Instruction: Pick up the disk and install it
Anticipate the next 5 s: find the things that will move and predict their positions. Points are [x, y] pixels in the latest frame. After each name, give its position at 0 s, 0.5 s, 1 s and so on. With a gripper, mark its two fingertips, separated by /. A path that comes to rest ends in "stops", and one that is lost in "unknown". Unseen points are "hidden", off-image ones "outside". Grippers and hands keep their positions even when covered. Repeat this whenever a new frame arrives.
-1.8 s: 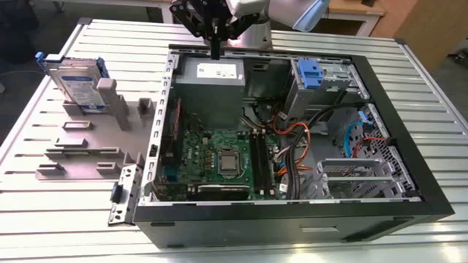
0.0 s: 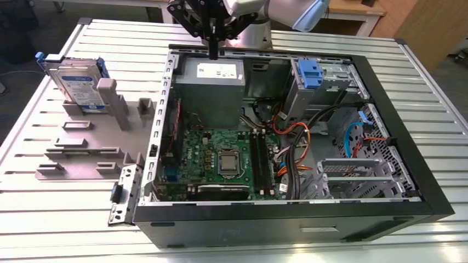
gripper: [216, 57]/[215, 57] [215, 57]/[215, 57] [215, 57]/[214, 57] [214, 57]/[214, 57] [213, 57]/[213, 57] [212, 57]/[212, 57] [212, 57]/[212, 57] [202, 57]/[201, 57] stops

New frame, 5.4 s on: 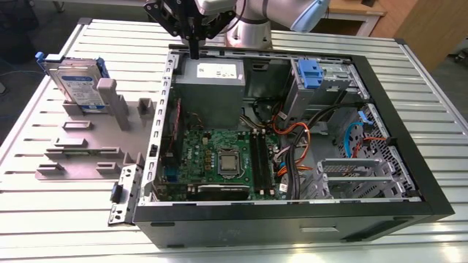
gripper: [198, 57]/[197, 57] [187, 56]/[186, 56] [185, 56]/[185, 56] [183, 56]/[183, 56] [181, 56]/[181, 56] [180, 56]/[180, 56] [179, 56]/[179, 56] [178, 56]/[178, 56] stops

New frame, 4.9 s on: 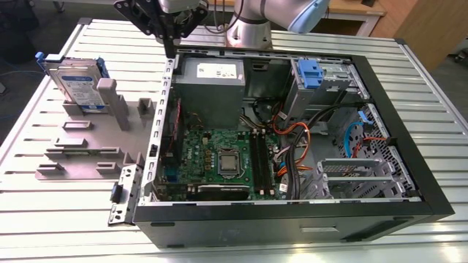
gripper: [175, 56]/[174, 56] [173, 56]/[173, 56] [173, 56]/[172, 56] [172, 56]/[172, 56] [171, 56]/[171, 56] [171, 56]/[170, 56] [170, 56]/[170, 55] [169, 55]/[169, 55] [167, 55]/[167, 55] stops

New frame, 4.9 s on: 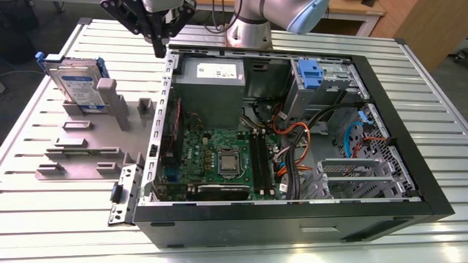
gripper: [164, 55]/[164, 55] [162, 55]/[162, 55] [161, 55]/[161, 55] [160, 55]/[160, 55] [159, 55]/[159, 55] [159, 55]/[158, 55] [158, 55]/[158, 55] [155, 55]/[155, 55] [154, 55]/[154, 55] [153, 55]/[152, 55] [150, 55]/[150, 55]

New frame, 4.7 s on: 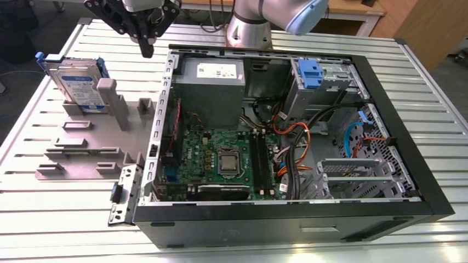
gripper: [152, 55]/[151, 55] [148, 55]/[148, 55] [145, 54]/[145, 54] [141, 53]/[141, 53] [137, 52]/[137, 52] [134, 51]/[133, 51] [129, 50]/[129, 50] [125, 50]/[124, 50] [120, 49]/[120, 49] [115, 49]/[115, 49] [111, 48]/[110, 48]

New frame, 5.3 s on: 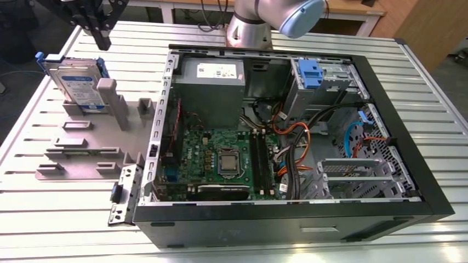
gripper: [108, 48]/[108, 48] [104, 47]/[103, 47] [96, 47]/[95, 47] [89, 46]/[89, 46] [80, 45]/[80, 45] [72, 44]/[71, 44] [63, 43]/[62, 43] [54, 42]/[54, 42] [45, 41]/[45, 41] stops

